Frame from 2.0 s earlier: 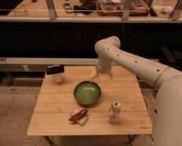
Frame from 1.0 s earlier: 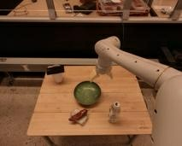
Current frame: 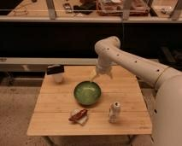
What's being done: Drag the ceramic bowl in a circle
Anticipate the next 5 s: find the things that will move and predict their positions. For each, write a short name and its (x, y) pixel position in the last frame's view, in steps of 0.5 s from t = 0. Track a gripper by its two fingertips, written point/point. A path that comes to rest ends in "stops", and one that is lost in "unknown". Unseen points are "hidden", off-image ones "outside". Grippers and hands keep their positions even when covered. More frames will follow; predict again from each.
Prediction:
green ceramic bowl: (87, 93) (87, 93) (87, 93) (87, 93) (87, 93) (87, 93) (87, 93) (87, 93) (87, 93) (87, 93) (87, 88)
robot's right gripper: (109, 78)/(91, 82) (109, 78)/(91, 82) (109, 78)/(91, 82) (109, 78)/(91, 81) (107, 80)/(91, 83) (108, 88)/(92, 86) (108, 90)/(96, 88) (106, 89)/(96, 88) (103, 90)/(93, 89) (101, 90)/(96, 90) (99, 85)/(98, 85)

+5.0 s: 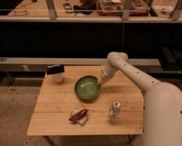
green ceramic bowl: (87, 88) (99, 86) (103, 92) (94, 100) (85, 97) (87, 89) (99, 87) (101, 95) (92, 101) (88, 93) (86, 89)
red snack packet: (78, 115) (78, 115) (78, 115) (77, 116) (74, 116) (76, 114) (76, 114) (76, 114) (76, 115) (76, 115) (75, 115)
robot's right gripper: (99, 85)/(98, 85) (112, 83)/(111, 82) (116, 87)/(115, 88) (106, 93)/(105, 93) (96, 91)/(95, 91) (97, 83)/(96, 83) (113, 83)/(112, 83) (115, 91)/(114, 91) (102, 96)/(101, 96) (95, 89)/(94, 89) (103, 85)/(102, 85)

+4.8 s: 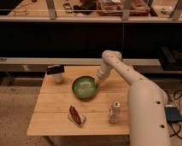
green ceramic bowl: (85, 87) (88, 92) (91, 97) (93, 98) (94, 93) (96, 88) (100, 90) (94, 99) (82, 100) (82, 91) (94, 89)
red snack packet: (75, 115) (75, 115) (75, 115) (75, 115) (75, 115) (75, 115) (75, 115) (74, 116) (72, 117) stops
flat white packet: (77, 119) (77, 119) (77, 119) (77, 119) (77, 119) (77, 119) (77, 119) (76, 119) (74, 120) stops
robot's right gripper: (97, 85)/(96, 85) (114, 85)/(113, 85) (116, 91)/(115, 91) (100, 96)/(99, 96) (93, 90)/(92, 90) (101, 85)/(100, 85) (116, 88)/(115, 88) (108, 97)/(107, 97) (93, 97)/(92, 97) (92, 89)/(91, 89) (107, 86)/(107, 86)

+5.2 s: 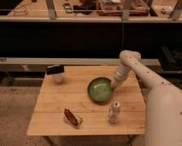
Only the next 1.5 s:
green ceramic bowl: (100, 90) (95, 90) (89, 89) (83, 89)
robot's right gripper: (113, 88)/(112, 88) (109, 95)/(108, 95) (97, 94)/(96, 94) (96, 87)/(95, 86)

